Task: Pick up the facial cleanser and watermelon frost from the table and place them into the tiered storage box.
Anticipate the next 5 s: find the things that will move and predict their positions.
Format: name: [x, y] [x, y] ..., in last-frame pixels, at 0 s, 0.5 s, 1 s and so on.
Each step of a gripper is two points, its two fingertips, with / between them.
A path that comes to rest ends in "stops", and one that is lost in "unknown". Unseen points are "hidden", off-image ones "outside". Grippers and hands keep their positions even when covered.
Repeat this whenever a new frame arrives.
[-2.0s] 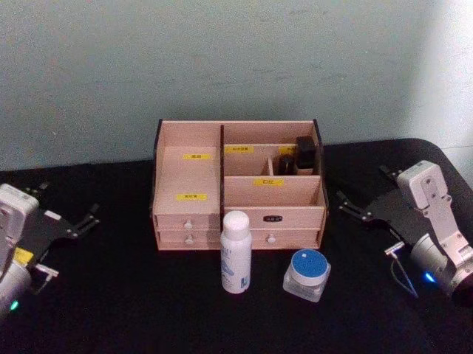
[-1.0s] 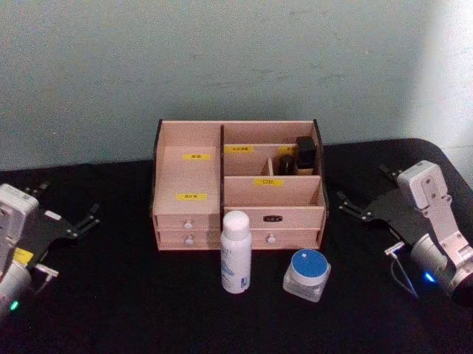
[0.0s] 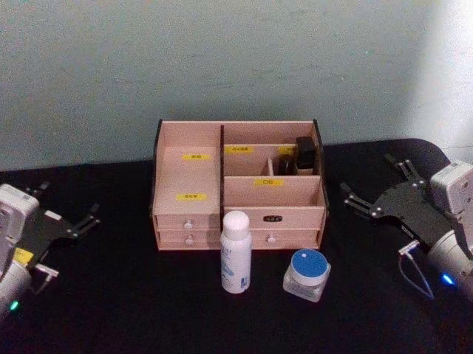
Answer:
robot's right gripper: [345, 186]/[386, 158] [307, 212]/[340, 174] [269, 255]/[293, 212] [248, 268]/[268, 226] [233, 268]/[252, 227] [224, 260]/[245, 221] [220, 258]/[241, 221] [221, 258]/[241, 220] [223, 252]/[237, 225] [224, 249]/[236, 227] [222, 251]/[232, 228]

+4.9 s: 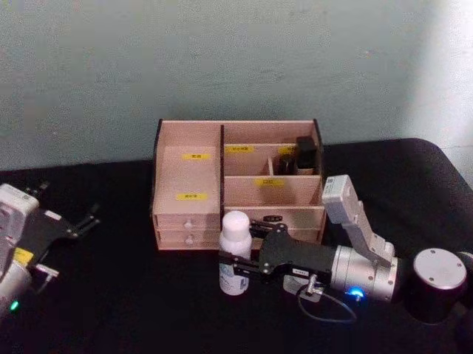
white spray bottle: [235, 254] [240, 201] [252, 136] [253, 128] [252, 136] [251, 144] [251, 149] stops
robot's right gripper: [222, 253]/[233, 229] [228, 195]/[241, 172] [240, 127]/[259, 108] [240, 124]/[259, 107] [237, 132]/[255, 116] [237, 146]/[254, 131] [237, 148]/[255, 133] [237, 148]/[255, 133] [232, 153]/[261, 128] [235, 147]/[266, 120] [251, 159]/[281, 128]

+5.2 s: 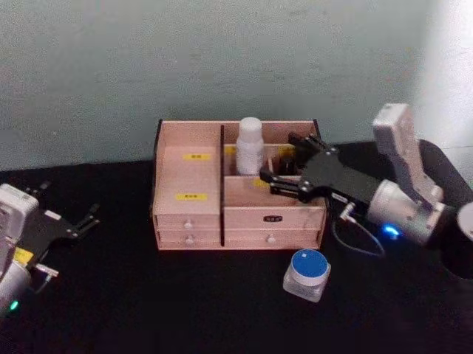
robot's right gripper: [264, 172]/[292, 137] [283, 212]/[307, 173] [295, 253]/[315, 216] [298, 273]/[318, 239] [299, 273]/[319, 240] [301, 278]/[320, 245] [300, 281]/[320, 248] [299, 283]/[319, 249] stops

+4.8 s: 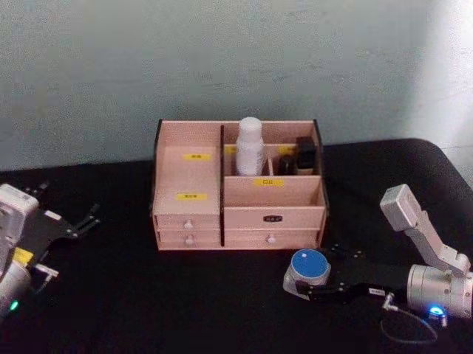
clear jar with blue lid: [307, 276] [306, 276] [306, 276] [305, 276] [305, 276] [303, 278] [293, 272] [273, 256] [249, 233] [224, 212] [204, 197]
robot's right gripper: [299, 285]/[318, 252] [299, 285]/[318, 252] [299, 284]/[318, 252] [300, 279]/[315, 255] [300, 279]/[315, 255] [299, 282]/[313, 257] [292, 278]/[304, 251] [271, 262]/[281, 232] [248, 238]/[258, 208] [222, 218]/[232, 188] [200, 202]/[211, 173]

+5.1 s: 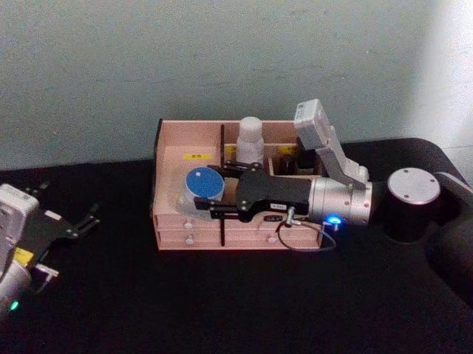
clear jar with blue lid: [200, 194] [193, 188] [193, 181] stops
robot's right gripper: [197, 199]/[209, 171] [190, 192]/[203, 166] [188, 184]/[203, 161] [189, 182]/[204, 160] [189, 183]/[204, 162] [189, 183]/[204, 162] [189, 184]/[205, 161] [187, 188]/[208, 159] [189, 179]/[209, 146] [222, 213]/[233, 175] [293, 205]/[313, 173]

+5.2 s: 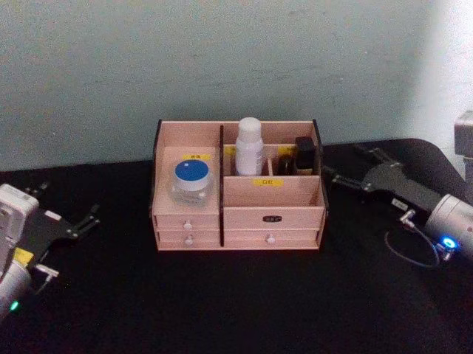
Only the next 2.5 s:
robot's right gripper: [326, 170]/[356, 148] [351, 163]/[393, 151] [349, 186]/[391, 177] stops

